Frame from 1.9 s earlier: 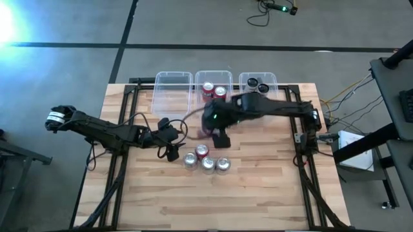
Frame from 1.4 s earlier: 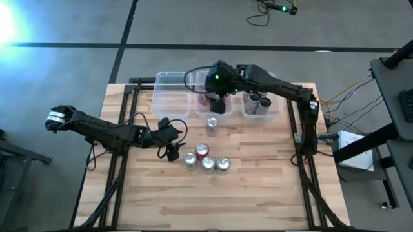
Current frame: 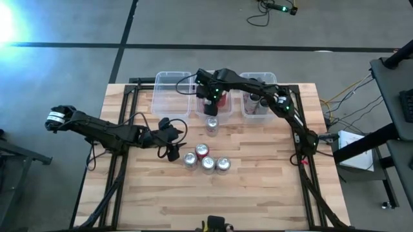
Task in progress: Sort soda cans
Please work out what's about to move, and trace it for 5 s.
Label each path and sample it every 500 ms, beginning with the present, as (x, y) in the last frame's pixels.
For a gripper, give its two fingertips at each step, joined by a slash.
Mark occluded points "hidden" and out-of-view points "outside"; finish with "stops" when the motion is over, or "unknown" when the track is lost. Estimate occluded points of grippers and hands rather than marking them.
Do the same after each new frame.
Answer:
left gripper: (183, 132)/(186, 143) (184, 132)/(186, 143) (186, 134)/(190, 146) (188, 138)/(191, 152) stops
right gripper: (207, 97)/(208, 110) (207, 95)/(209, 111) (206, 102)/(207, 119) (198, 142)/(200, 159) (198, 144)/(199, 160) (198, 145)/(199, 161) (198, 145)/(200, 162) (200, 146)/(202, 162) stops

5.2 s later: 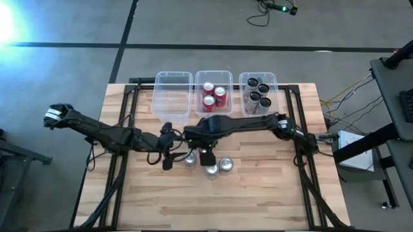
red soda can: (204, 152) (210, 129) (216, 105) (219, 97) (221, 99) (221, 104) stops
left gripper: (186, 139)/(188, 153) (186, 140)/(187, 153) (185, 140)/(186, 153) (185, 140)/(186, 153) (185, 140)/(186, 153) (185, 140)/(186, 152) (185, 139)/(186, 151) (185, 137)/(186, 150) (186, 133)/(189, 146) (190, 125)/(194, 137) (183, 134)/(187, 145)
right gripper: (202, 145)/(204, 159) (210, 122)/(209, 136) (218, 98)/(214, 112) (221, 90)/(217, 104) (223, 92)/(219, 106) (223, 97)/(219, 111) (222, 98)/(218, 111) (221, 98)/(217, 112) (221, 97)/(217, 112) (221, 95)/(220, 111) (228, 135)/(232, 151)

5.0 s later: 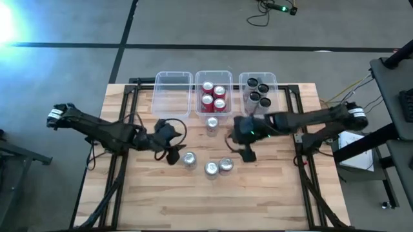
left gripper: (183, 134)/(187, 145) (170, 154)/(175, 166) (175, 159)/(179, 171) (183, 157)/(184, 170) (192, 155)/(190, 169) (199, 155)/(194, 169) (202, 157)/(196, 171) (205, 156)/(199, 169) (204, 151)/(198, 165) (194, 132)/(193, 144) (182, 111)/(187, 118)
right gripper: (228, 135)/(232, 151) (229, 162)/(232, 179) (232, 168)/(234, 182) (236, 164)/(237, 179) (240, 161)/(240, 175) (242, 159)/(242, 173) (242, 159)/(242, 174) (243, 159)/(243, 175) (243, 159)/(243, 175) (239, 160)/(239, 174) (235, 160)/(234, 173)

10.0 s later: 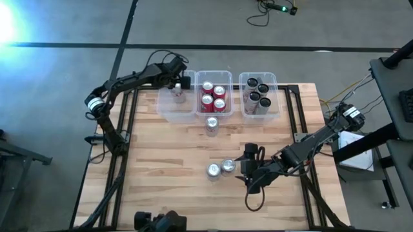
silver soda can: (178, 93) (178, 94) (178, 94) (177, 94) (177, 94) (174, 94) (173, 94) stops
left gripper: (171, 88)/(185, 88) (170, 89)/(184, 91) (170, 91)/(184, 94) (169, 91)/(183, 94) (169, 90)/(183, 92) (167, 89)/(181, 90) (165, 89)/(180, 89) (164, 87)/(179, 87) (162, 85)/(178, 85) (161, 81)/(179, 81) (160, 79)/(180, 77)

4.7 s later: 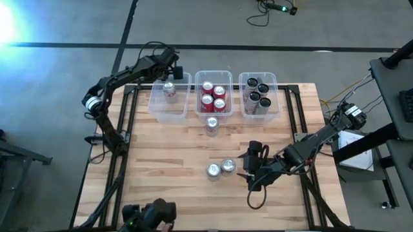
left gripper: (160, 79)/(180, 78) (159, 78)/(181, 77) (152, 77)/(172, 77) (137, 90)/(158, 92) (137, 102)/(157, 105) (136, 105)/(157, 108) (135, 106)/(154, 111) (139, 109)/(151, 123) (175, 128)/(177, 146) (187, 138)/(189, 156) (199, 145)/(201, 163)
right gripper: (237, 157)/(237, 174) (237, 153)/(236, 171) (235, 150)/(233, 168) (234, 149)/(232, 168) (234, 149)/(232, 168) (234, 148)/(232, 167) (233, 146)/(230, 164) (228, 143)/(223, 161) (227, 157)/(225, 174) (224, 159)/(223, 175) (226, 157)/(226, 172)

